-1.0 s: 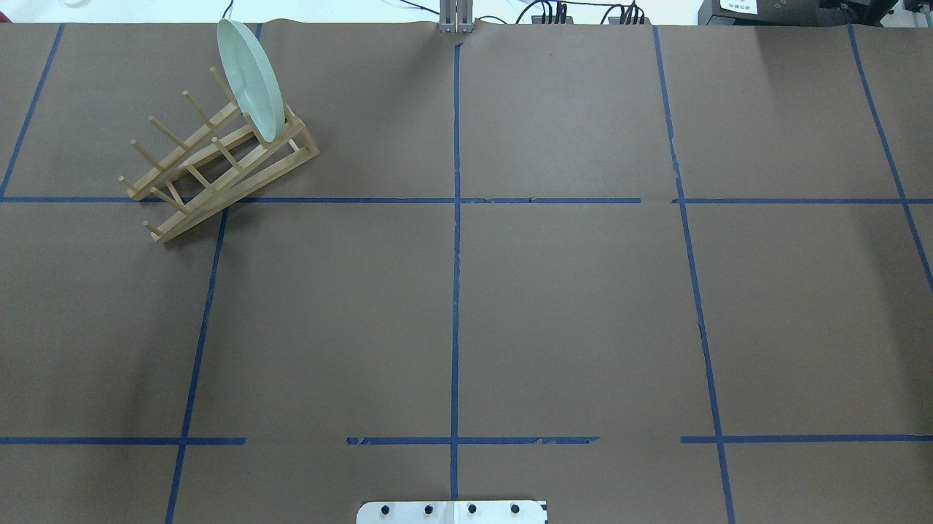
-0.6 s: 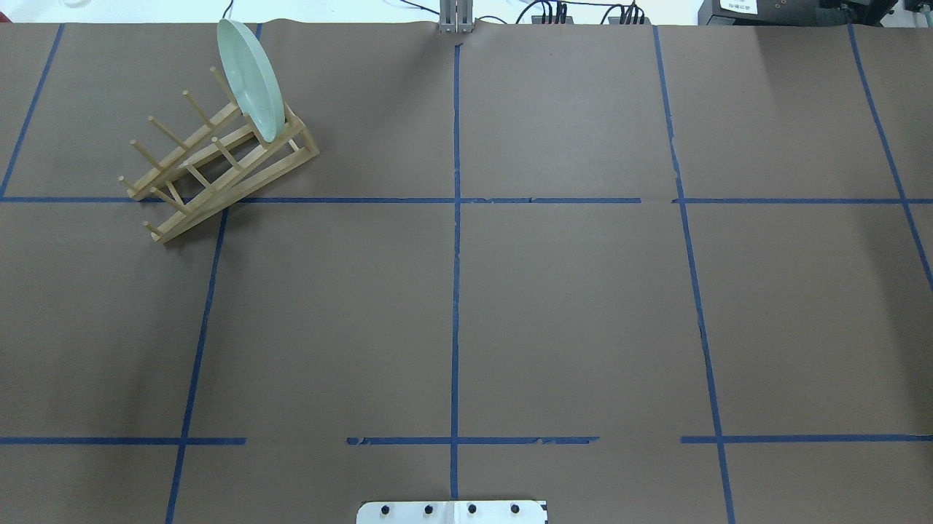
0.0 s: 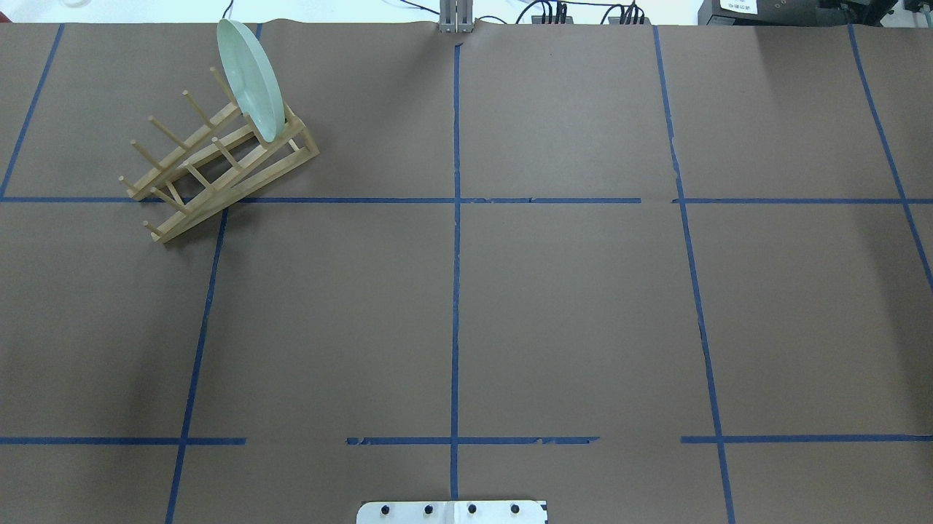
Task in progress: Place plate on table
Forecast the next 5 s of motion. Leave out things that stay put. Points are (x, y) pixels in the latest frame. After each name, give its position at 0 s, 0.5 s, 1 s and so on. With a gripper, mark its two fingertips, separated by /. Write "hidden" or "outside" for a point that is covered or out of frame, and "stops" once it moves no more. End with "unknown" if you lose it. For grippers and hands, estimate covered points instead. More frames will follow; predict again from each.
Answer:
pale green plate: (251, 80) (251, 80) (251, 80) (251, 80) (251, 80) (251, 80) (256, 89) (267, 105) (277, 122) (295, 183) (314, 264)
robot's left gripper: outside outside outside/(7, 73) (127, 69)/(151, 18) (217, 61)/(237, 8) (231, 59)/(254, 18) (248, 46)/(262, 22) (255, 20)/(256, 18) outside (334, 171)/(336, 169) (364, 266)/(367, 265)

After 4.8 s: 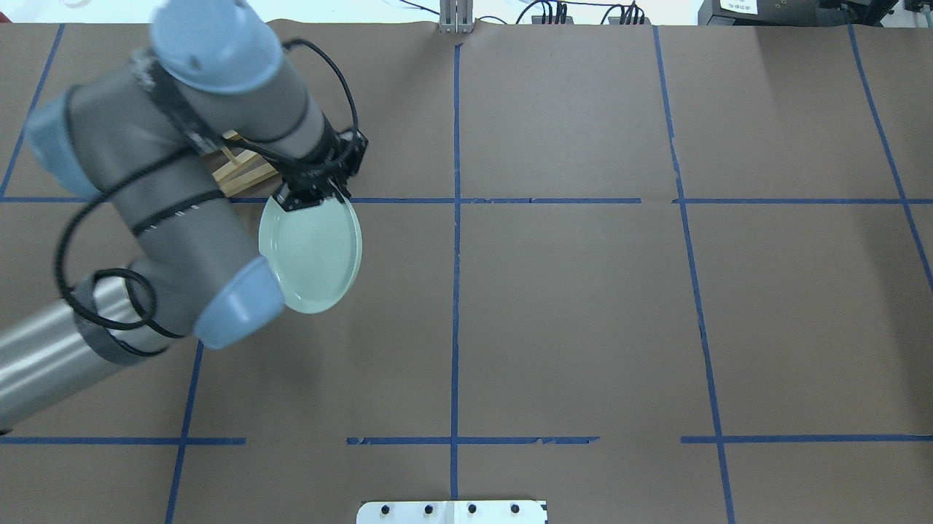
pale green plate: (311, 250) (319, 287) (328, 324) (329, 332) stops
robot's left gripper: (357, 248)/(359, 246) (371, 293)/(375, 291) (344, 252)/(388, 242) (152, 102)/(224, 99) outside outside outside outside outside outside outside

